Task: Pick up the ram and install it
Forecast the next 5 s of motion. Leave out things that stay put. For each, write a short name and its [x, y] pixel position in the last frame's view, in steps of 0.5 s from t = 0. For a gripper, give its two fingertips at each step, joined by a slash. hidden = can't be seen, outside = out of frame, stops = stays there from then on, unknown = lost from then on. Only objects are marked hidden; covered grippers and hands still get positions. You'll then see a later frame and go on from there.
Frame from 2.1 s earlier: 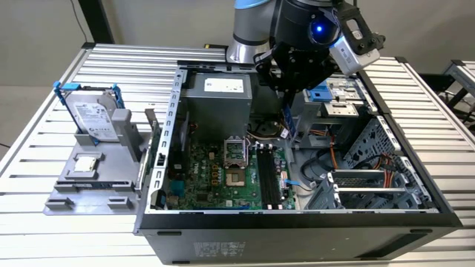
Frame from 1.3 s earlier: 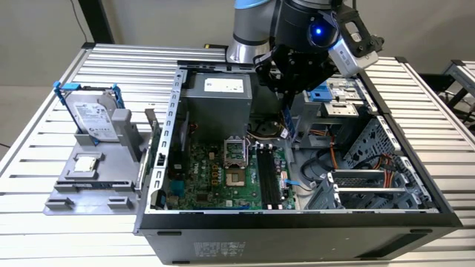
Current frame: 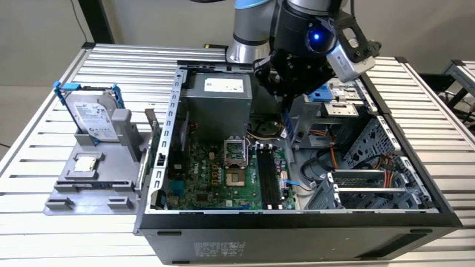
blue RAM stick: [288, 125] [287, 128] [285, 132] [284, 136] [282, 140] [282, 145] [281, 149] [281, 153] [281, 156] [281, 160] [281, 164]
gripper: [283, 110]/[283, 110] [282, 113]/[282, 113] [281, 117]/[281, 117] [280, 120]/[280, 120] [280, 125]/[280, 125] [279, 130]/[279, 130] [279, 135]/[279, 135] [279, 139]/[279, 139] [280, 143]/[280, 143] [281, 146]/[281, 146] [280, 150]/[280, 150]

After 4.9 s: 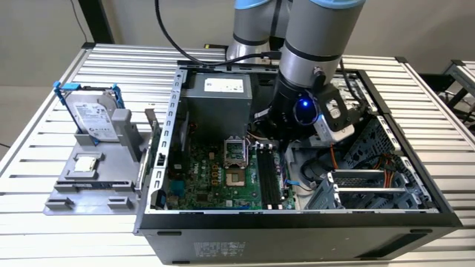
blue RAM stick: [281, 163] [281, 165] [280, 168] [279, 170] [278, 171] stops
gripper: [281, 149]/[281, 149] [280, 152]/[280, 152] [280, 154]/[280, 154] [279, 157]/[279, 157] [279, 159]/[279, 159] [279, 159]/[279, 159] [279, 161]/[279, 161] [279, 162]/[279, 162] stops

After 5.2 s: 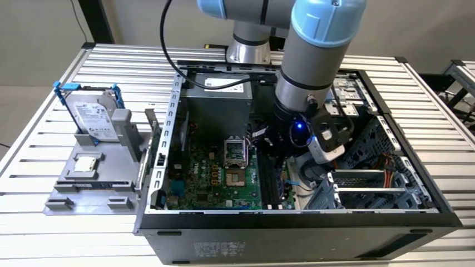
gripper: [276, 164]/[276, 164] [276, 165]/[276, 165] [276, 165]/[276, 165] [276, 166]/[276, 166] [276, 166]/[276, 166] [276, 166]/[276, 166] [276, 167]/[276, 167] [276, 167]/[276, 167] [297, 164]/[257, 163] [297, 164]/[257, 163] [299, 158]/[258, 157]

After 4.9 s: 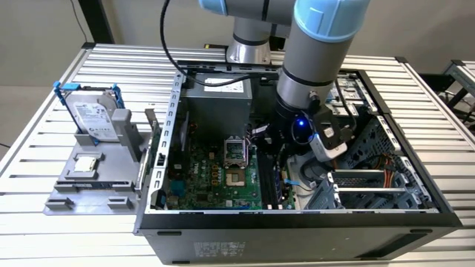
gripper: [299, 159]/[258, 159] [302, 153]/[260, 152] [296, 154]/[265, 154] [280, 157]/[280, 157] stops

